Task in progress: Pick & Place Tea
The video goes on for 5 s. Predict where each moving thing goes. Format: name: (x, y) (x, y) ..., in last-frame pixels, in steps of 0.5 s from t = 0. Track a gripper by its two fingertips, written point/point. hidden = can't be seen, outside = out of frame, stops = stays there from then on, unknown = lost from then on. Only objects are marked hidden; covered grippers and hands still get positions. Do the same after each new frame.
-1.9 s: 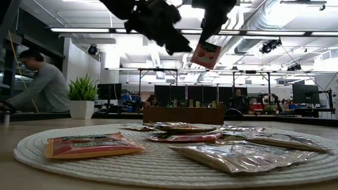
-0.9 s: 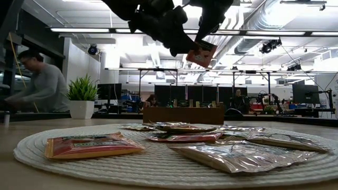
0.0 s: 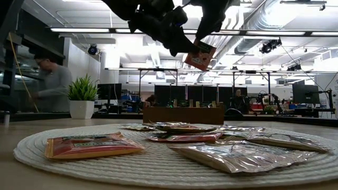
peach-colored tea packet: (200, 55) (187, 66) (173, 77) (160, 88) (160, 91) (160, 100) (160, 104) hidden hidden hidden hidden
robot's left gripper: (198, 51)/(198, 51) (179, 69)/(179, 69) (170, 81)/(170, 81) (158, 83)/(158, 83) (158, 92)/(158, 92) (158, 95)/(158, 95) (157, 97)/(159, 93) (163, 80)/(163, 76) (167, 77)/(167, 77) (148, 87)/(148, 87) (145, 90)/(145, 90)
robot's right gripper: (198, 37)/(198, 40) (228, 37)/(229, 40) (238, 42)/(241, 46) (229, 37)/(233, 42) (225, 34)/(229, 40) (225, 34)/(229, 40) (225, 34)/(229, 40) (225, 33)/(229, 40) (209, 47)/(212, 54) (193, 73)/(194, 75) (185, 94)/(185, 94)

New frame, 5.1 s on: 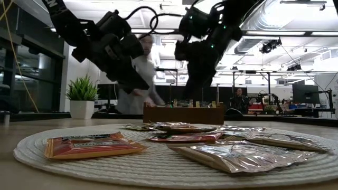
round woven placemat: (181, 151) (181, 151) (181, 151) (180, 151) (180, 151) (180, 151) (179, 152) (178, 152) (179, 152) (185, 151) (193, 151)
red and orange tea packet: (92, 146) (92, 146) (92, 146) (92, 146) (91, 146) (91, 146) (90, 146) (89, 147) (91, 146) (105, 148) (127, 151)
beige foil tea packet: (242, 156) (242, 156) (242, 156) (242, 156) (242, 157) (243, 157) (243, 158) (244, 158) (244, 157) (259, 156) (284, 155)
beige foil tea packet: (285, 141) (285, 141) (285, 141) (285, 142) (286, 142) (286, 142) (287, 142) (288, 142) (286, 141) (290, 140) (298, 139)
red tea packet: (186, 138) (186, 138) (186, 138) (186, 138) (186, 138) (186, 138) (186, 138) (186, 138) (186, 138) (194, 138) (206, 138)
robot's left gripper: (148, 87)/(148, 87) (151, 92)/(151, 92) (151, 95)/(151, 95) (159, 105)/(159, 105) (158, 110)/(158, 110) (155, 113)/(155, 113) (147, 122)/(147, 122) (151, 120)/(151, 118) (149, 121)/(152, 117) (153, 118)/(155, 112) (147, 123)/(150, 118)
robot's right gripper: (184, 98)/(184, 98) (179, 100)/(179, 100) (177, 104)/(177, 104) (178, 111)/(178, 111) (179, 117)/(179, 117) (181, 122)/(181, 122) (181, 123)/(181, 123) (180, 123)/(180, 123) (180, 123)/(180, 123) (177, 122)/(177, 122) (176, 122)/(176, 122)

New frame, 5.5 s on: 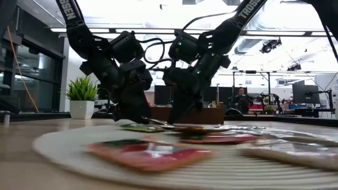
yellow tea packet: (160, 123) (160, 123) (160, 119) (159, 102) (159, 86) (161, 72) (162, 71) (164, 71) (169, 73) (178, 74) (190, 37)
round woven placemat: (202, 151) (222, 149) stops
red and orange tea packet: (149, 154) (224, 152) (230, 154) stops
beige foil tea packet: (306, 138) (320, 142) stops
red tea packet: (219, 138) (253, 137) (257, 137) stops
green tea packet: (142, 128) (156, 129) stops
dark red foil tea packet: (185, 127) (194, 127) stops
robot's left gripper: (146, 128)/(149, 120) (148, 126)/(148, 125) (150, 119)/(150, 119) (143, 102)/(143, 102) (149, 83)/(149, 83) (152, 71)/(152, 71) (153, 70)/(153, 70) (156, 69)/(156, 69) (155, 70)/(155, 70) (146, 73)/(145, 73) (154, 50)/(153, 49)
robot's right gripper: (170, 125)/(170, 125) (169, 125)/(169, 125) (169, 114)/(169, 114) (172, 73)/(172, 73) (181, 44)/(181, 44) (175, 44)/(176, 49) (162, 55)/(166, 61) (165, 59)/(166, 60) (168, 63)/(168, 63) (173, 65)/(173, 65) (196, 29)/(196, 30)

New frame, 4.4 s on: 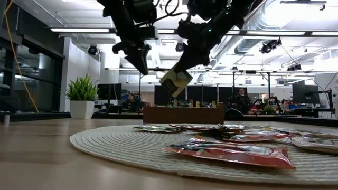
yellow tea packet: (176, 81) (185, 45) (209, 2) hidden hidden hidden hidden hidden hidden hidden hidden
robot's left gripper: (147, 74)/(146, 75) (149, 56)/(149, 55) (180, 17)/(179, 15) outside outside outside outside outside outside (196, 19)/(196, 19) (192, 29)/(192, 29)
robot's right gripper: (175, 70)/(175, 70) (188, 37)/(189, 37) outside outside outside outside outside outside outside outside (201, 1)/(202, 8)

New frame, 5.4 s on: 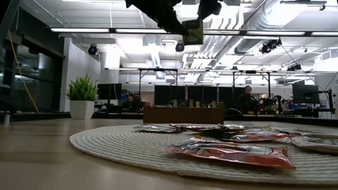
yellow tea packet: (193, 32) (192, 33) (191, 34) (193, 34) (200, 48) (206, 74) (206, 89) (207, 94) (207, 96) (207, 101) (206, 107)
robot's left gripper: (188, 35)/(188, 35) (186, 36)/(186, 36) (186, 36)/(186, 36) (187, 35)/(187, 34) (180, 45)/(177, 42) (166, 66)/(161, 61) (163, 64)/(158, 56) (159, 57)/(155, 48) (155, 52)/(152, 42) (160, 50)/(156, 39) (160, 52)/(157, 41)
robot's right gripper: (198, 16)/(198, 22) (195, 29)/(196, 32) (194, 28)/(194, 29) (194, 29)/(194, 29) (201, 36)/(201, 36) (206, 70)/(206, 70) (208, 83)/(208, 83) (208, 89)/(208, 89) (208, 90)/(208, 90) (208, 93)/(208, 93) (210, 94)/(210, 95)

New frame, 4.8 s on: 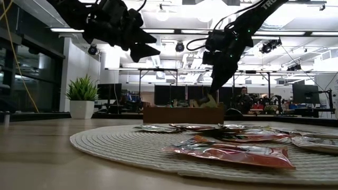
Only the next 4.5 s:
robot's left gripper: (160, 51)/(156, 40) (162, 55)/(160, 44) (167, 70)/(166, 57) (164, 89)/(163, 72) (158, 104)/(167, 81) (169, 104)/(181, 78) (168, 107)/(181, 83) (167, 109)/(180, 85) stops
robot's right gripper: (210, 94)/(209, 94) (209, 84)/(209, 85) (206, 64)/(204, 68) (204, 81)/(204, 82) (207, 93)/(207, 93) (207, 100)/(207, 100) (204, 117)/(204, 117) (207, 119)/(207, 119) (205, 119)/(205, 119) (205, 129)/(205, 129)

